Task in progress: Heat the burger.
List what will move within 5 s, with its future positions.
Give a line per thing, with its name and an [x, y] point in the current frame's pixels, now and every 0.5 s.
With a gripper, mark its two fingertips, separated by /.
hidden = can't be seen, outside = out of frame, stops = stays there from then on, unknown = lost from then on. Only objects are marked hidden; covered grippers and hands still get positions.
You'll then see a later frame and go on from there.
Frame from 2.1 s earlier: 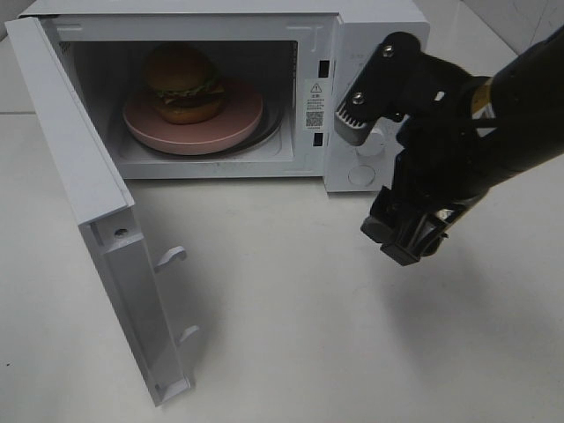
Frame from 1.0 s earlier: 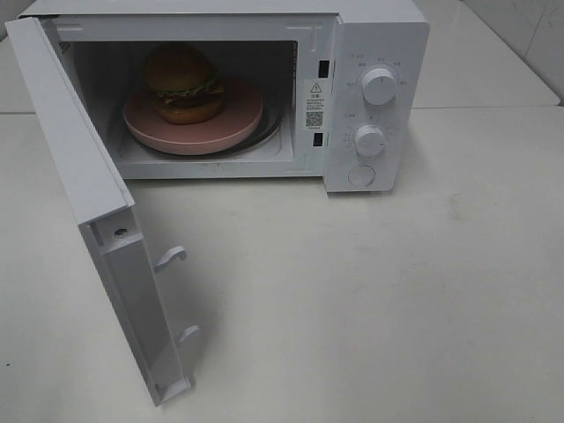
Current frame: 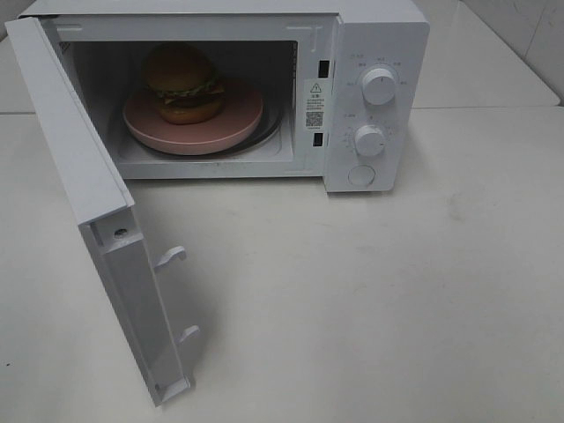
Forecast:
white microwave door: [97, 207] [97, 207] [97, 207] [97, 207] [97, 207] [97, 207] [97, 207] [97, 207] [97, 207] [97, 207] [122, 190]

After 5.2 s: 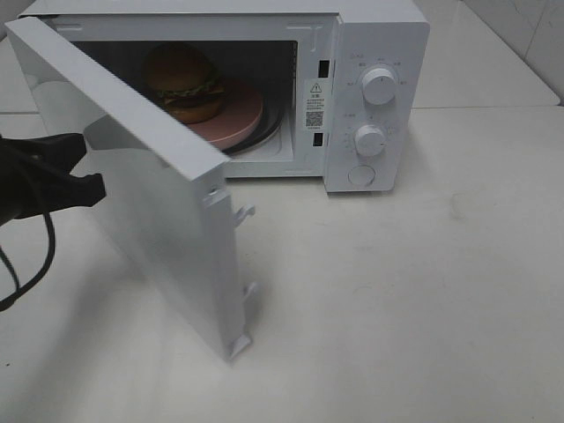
white microwave door: [132, 183] [173, 136] [181, 113] [181, 109] stops
left gripper: [76, 140]/[83, 145] [126, 121]/[135, 124] [169, 98]/[178, 99] [205, 86]/[215, 88] [225, 88]/[235, 90] [235, 81]/[245, 83] [250, 82]/[262, 85] [308, 182]/[338, 183] [238, 236]/[295, 260] [72, 183]/[155, 185] outside

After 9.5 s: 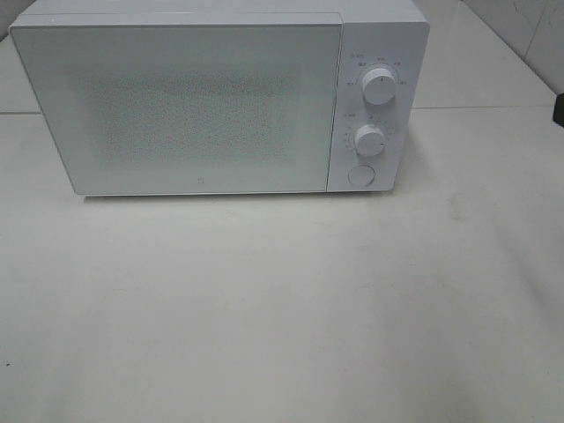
right gripper: outside outside outside [414, 145]/[484, 136] [398, 148]/[471, 143] [379, 152]/[454, 150] [349, 148]/[417, 146] [341, 141]/[408, 140] [339, 138]/[403, 138] [348, 138]/[392, 139] [353, 137]/[385, 141]

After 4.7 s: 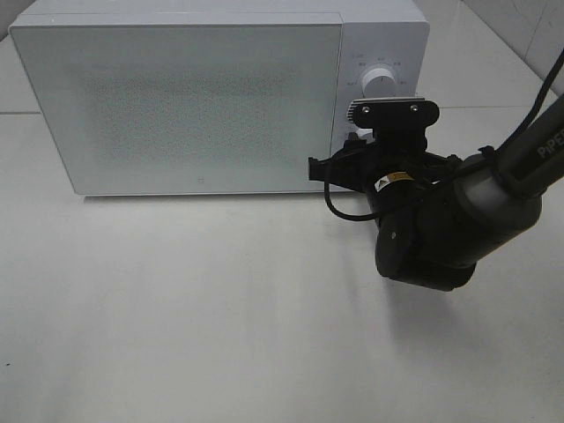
right gripper: [352, 138]/[386, 139] [353, 136]/[385, 142] [354, 134]/[384, 146] [358, 130]/[380, 150] [363, 127]/[375, 153] [369, 125]/[369, 156] [372, 124]/[364, 156] [374, 124]/[362, 154] [373, 124]/[363, 155] [375, 119]/[363, 161] [375, 123]/[367, 184]

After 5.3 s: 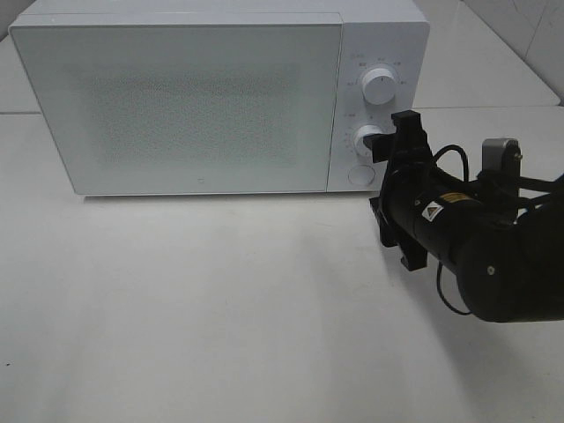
right gripper: [369, 142]/[375, 204] [359, 203]/[379, 214] [400, 271]/[414, 274] [477, 258]/[492, 275] outside outside outside outside outside outside outside

